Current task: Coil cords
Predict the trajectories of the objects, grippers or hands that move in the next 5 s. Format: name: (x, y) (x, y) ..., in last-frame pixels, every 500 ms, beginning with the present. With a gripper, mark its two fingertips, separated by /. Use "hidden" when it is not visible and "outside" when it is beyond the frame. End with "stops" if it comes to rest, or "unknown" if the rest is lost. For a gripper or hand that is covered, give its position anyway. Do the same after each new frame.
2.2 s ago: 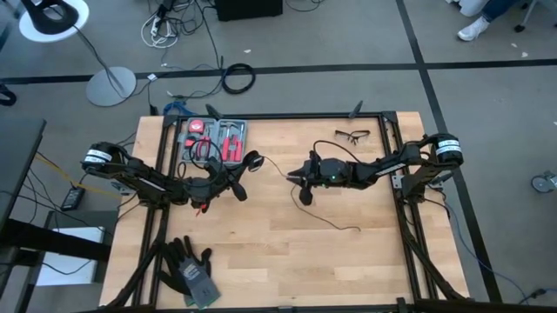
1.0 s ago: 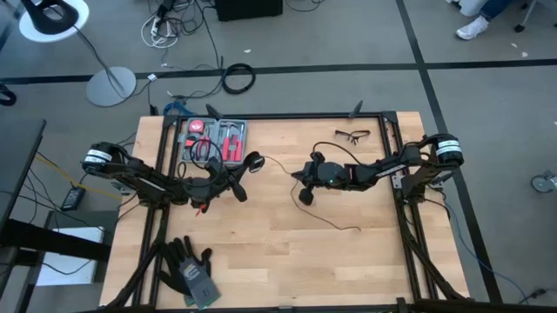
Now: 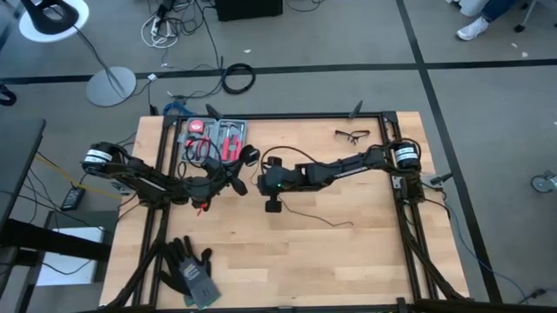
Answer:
black wire spool: (250, 156) (250, 155) (250, 156) (252, 156) (252, 157) (253, 158) (257, 162) (263, 168) (264, 174) (265, 179) (260, 175)
thin black cord: (286, 207) (287, 207) (288, 208) (288, 208) (288, 207) (287, 207) (287, 206) (288, 207) (293, 209) stops
robot's left gripper: (244, 159)/(244, 159) (244, 158)/(244, 158) (244, 159)/(244, 159) (245, 160)/(245, 160) (245, 160)/(245, 160) (245, 160)/(245, 160) (251, 164)/(251, 164) (254, 168)/(254, 168) (255, 176)/(255, 176) (258, 180)/(258, 180) (253, 177)/(253, 177)
robot's right gripper: (258, 186)/(258, 186) (272, 196)/(272, 194) (294, 182)/(295, 178) (295, 175)/(296, 171) (276, 177)/(280, 167) (278, 173)/(278, 172) (264, 180)/(264, 180) (256, 181)/(256, 181) (263, 174)/(263, 173) (279, 169)/(280, 167) (282, 180)/(283, 178)

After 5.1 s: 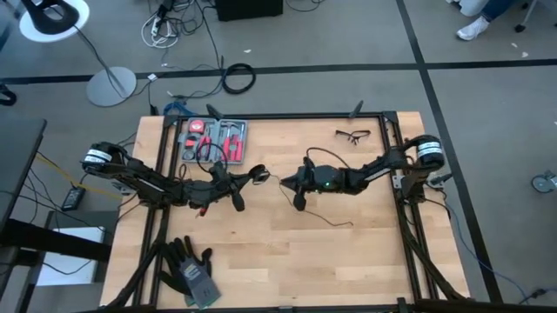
thin black cord: (297, 207) (295, 203) (295, 204) (295, 203) (291, 203) (284, 204) (276, 205) (278, 201) (282, 200) (286, 203) (288, 202)
robot's right gripper: (281, 183)/(281, 181) (275, 184)/(277, 177) (277, 180)/(279, 173) (276, 178)/(278, 174) (270, 182)/(270, 182) (252, 188)/(252, 188) (249, 184)/(249, 184) (259, 176)/(259, 176) (268, 166)/(268, 165) (289, 173)/(289, 173) (283, 185)/(283, 185)

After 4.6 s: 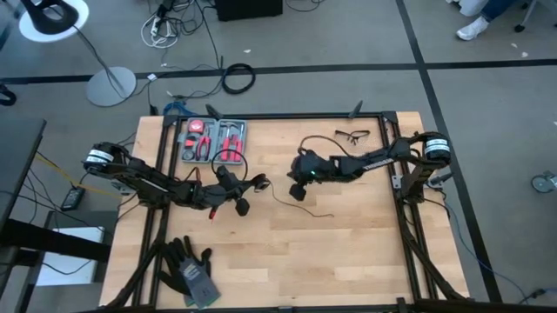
robot's right gripper: (288, 176)/(288, 175) (281, 187)/(281, 187) stops

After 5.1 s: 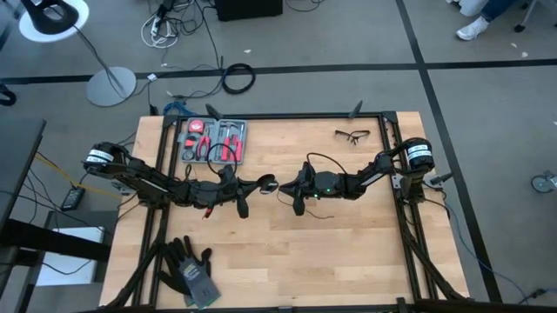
robot's right gripper: (279, 189)/(280, 187) (279, 189)/(280, 187) (279, 189)/(280, 187) (279, 189)/(280, 187) (279, 189)/(280, 187) (279, 188)/(280, 186) (279, 189)/(279, 187) (299, 199)/(299, 198) (291, 202)/(291, 201) stops

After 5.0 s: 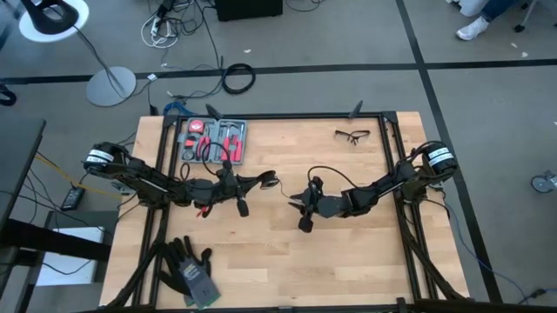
thin black cord: (291, 198) (280, 199) (272, 198) (272, 193) (273, 195) (269, 201) (270, 203) (270, 204) (270, 204) stops
robot's right gripper: (289, 203)/(290, 197) (283, 200)/(283, 200) (258, 199)/(258, 199) (266, 181)/(266, 181) (281, 177)/(282, 176) (296, 181)/(297, 181) (280, 213)/(281, 210) (271, 207)/(275, 199) (268, 208)/(271, 202) (269, 206)/(269, 206) (261, 199)/(261, 199)

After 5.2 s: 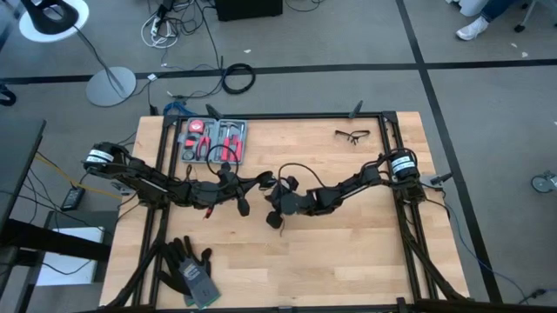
black wire spool: (266, 181) (268, 182) (268, 183) (266, 176) (266, 173) (266, 174) (267, 175) (263, 170) (271, 179) (274, 185) (275, 189)
thin black cord: (270, 198) (273, 197) (283, 190) (280, 190) (280, 189) (282, 187) (285, 185) (270, 199) (269, 201) (276, 199) (284, 197)
robot's left gripper: (258, 180)/(258, 180) (260, 181)/(260, 181) (260, 183)/(260, 183) (261, 181)/(261, 181) (255, 168)/(255, 168) (257, 172)/(257, 172) (259, 176)/(259, 176) (256, 170)/(256, 170) (266, 180)/(266, 180) (266, 188)/(266, 188) (267, 192)/(267, 192)
robot's right gripper: (266, 197)/(266, 197) (269, 196)/(269, 196) (280, 186)/(280, 186) (278, 190)/(278, 190) (268, 191)/(268, 191) (273, 187)/(273, 187) (280, 185)/(280, 185) (268, 201)/(268, 201) (262, 205)/(262, 205) (265, 198)/(265, 198) (281, 185)/(281, 185)

